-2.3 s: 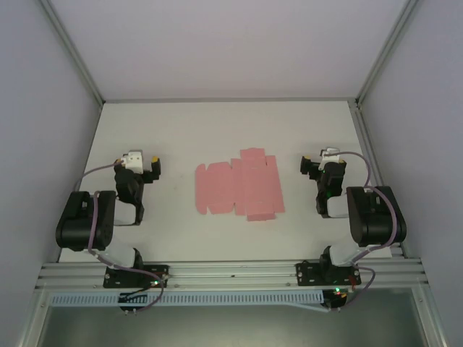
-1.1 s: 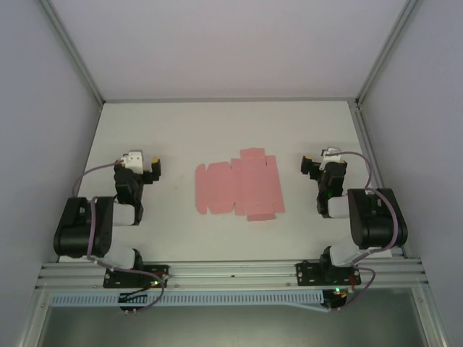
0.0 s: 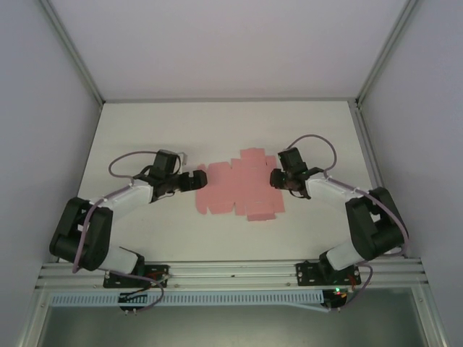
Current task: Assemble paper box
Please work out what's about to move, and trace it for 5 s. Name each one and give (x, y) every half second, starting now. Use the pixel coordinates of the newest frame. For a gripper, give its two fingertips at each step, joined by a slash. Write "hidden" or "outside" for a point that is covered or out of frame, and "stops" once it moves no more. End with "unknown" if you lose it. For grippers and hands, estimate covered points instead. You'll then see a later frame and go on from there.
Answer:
pink paper box: (241, 185) (241, 183) (243, 181) (244, 178) (245, 168) (249, 163) (250, 159) (250, 160) (244, 166) (238, 176) (238, 183)
robot's left gripper: (184, 182)/(205, 178) (193, 186)/(211, 182) (207, 179)/(221, 177) (212, 173)/(212, 173) (211, 162)/(211, 162) (211, 169)/(211, 169) (207, 166)/(207, 167) (181, 160)/(203, 163) (169, 161)/(194, 160) (172, 162)/(197, 162) (176, 157)/(200, 156)
robot's right gripper: (274, 177)/(281, 178) (275, 182)/(277, 183) (275, 183)/(276, 183) (276, 185)/(278, 186) (284, 166)/(302, 169) (280, 173)/(293, 169) (285, 172)/(285, 172) (283, 176)/(283, 176) (275, 169)/(275, 169) (261, 159)/(261, 159) (250, 159)/(250, 159)

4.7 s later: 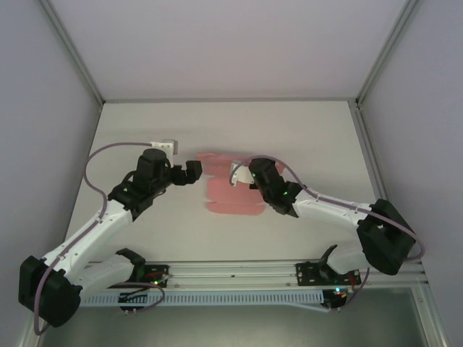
pink paper box: (237, 181) (237, 183) (234, 183) (229, 182) (221, 180) (218, 178) (218, 179) (217, 179) (221, 182) (227, 188) (228, 185)
robot's left gripper: (172, 161)/(197, 161) (176, 158)/(200, 157) (186, 162)/(209, 162) (193, 159)/(216, 158) (181, 156)/(205, 154) (174, 162)/(187, 162) (181, 156)/(190, 159) (189, 160)/(189, 160) (202, 170)/(202, 170) (214, 177)/(215, 178) (192, 169)/(216, 180)
robot's right gripper: (254, 159)/(254, 159) (249, 161)/(249, 161) (246, 161)/(246, 161) (247, 165)/(247, 165) (246, 159)/(246, 159) (250, 158)/(250, 158) (250, 160)/(250, 160) (250, 159)/(250, 159) (250, 159)/(250, 159) (251, 164)/(251, 164) (250, 160)/(250, 160)

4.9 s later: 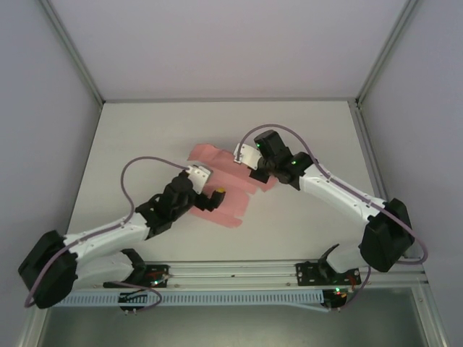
pink paper box: (227, 184) (230, 186) (234, 182) (235, 182) (234, 183) (235, 186) (237, 188) (239, 192) (238, 194) stops
robot's left gripper: (198, 173)/(222, 186) (170, 167)/(195, 169) (168, 172)/(192, 171) (163, 173)/(186, 169) (157, 158)/(179, 151) (187, 161)/(203, 162) (200, 172)/(210, 175) (207, 174)/(216, 179) (210, 181)/(221, 187) (213, 175)/(221, 180) (216, 172)/(217, 172)
robot's right gripper: (250, 161)/(251, 161) (247, 160)/(247, 160) (247, 156)/(247, 156) (243, 154)/(243, 154) (243, 158)/(243, 158) (243, 158)/(243, 158) (244, 160)/(244, 159) (245, 164)/(245, 164) (245, 168)/(245, 168) stops

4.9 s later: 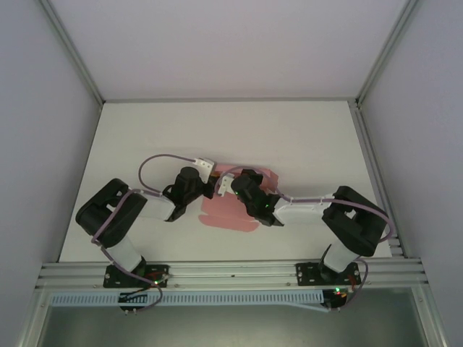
pink paper box: (237, 197) (234, 197) (234, 197) (228, 191) (222, 187) (221, 186) (223, 183) stops
robot's left gripper: (215, 172)/(218, 174) (213, 171)/(214, 171) (213, 169)/(214, 170) (204, 163)/(205, 163) (196, 160)/(197, 160) (194, 162)/(195, 162) (196, 159)/(197, 159) (192, 158)/(193, 158) stops
robot's right gripper: (245, 171)/(245, 171) (243, 171)/(243, 171) (243, 171)/(243, 171) (238, 170)/(256, 147) (260, 153)/(287, 139) (240, 163)/(263, 148) (238, 152)/(257, 146) (263, 163)/(284, 165) (269, 181)/(290, 186) (251, 164)/(271, 165) (243, 161)/(266, 157)

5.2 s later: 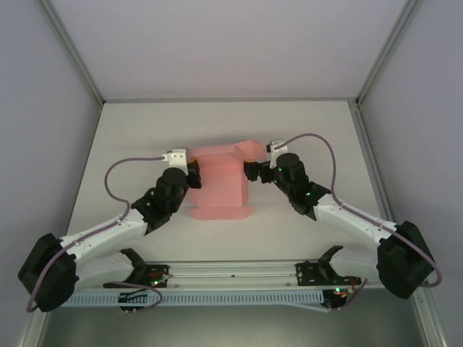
pink paper box: (221, 179) (224, 181) (219, 186) (218, 183) (218, 185) (216, 188) (211, 190) (212, 188) (213, 188) (213, 188) (218, 185)
robot's right gripper: (249, 159)/(273, 154) (246, 162)/(270, 152) (238, 167)/(263, 157) (256, 168)/(283, 160) (278, 152)/(303, 150) (250, 161)/(267, 151) (231, 173)/(245, 159) (243, 169)/(262, 156) (254, 174)/(266, 161) (234, 177)/(241, 164) (229, 163)/(240, 156)

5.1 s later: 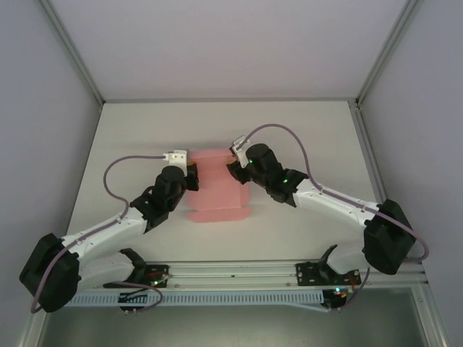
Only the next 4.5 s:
pink paper box: (218, 185) (218, 178) (218, 178) (218, 178) (212, 180) (202, 185) (215, 190) (224, 191) (226, 189) (226, 187)
robot's left gripper: (193, 162)/(193, 162) (192, 155)/(192, 155) (196, 158)/(196, 158) (192, 160)/(193, 160) (189, 156)/(190, 156) (206, 151)/(206, 151) (234, 170)/(234, 171) (236, 164)/(236, 178) (238, 140)/(245, 166) (151, 148)/(179, 146)
robot's right gripper: (231, 160)/(239, 155) (238, 146)/(239, 146) (245, 149)/(246, 149) (232, 155)/(250, 150) (225, 157)/(247, 146) (272, 172)/(298, 175) (283, 185)/(309, 189) (283, 187)/(308, 191) (276, 186)/(302, 189) (238, 170)/(259, 160)

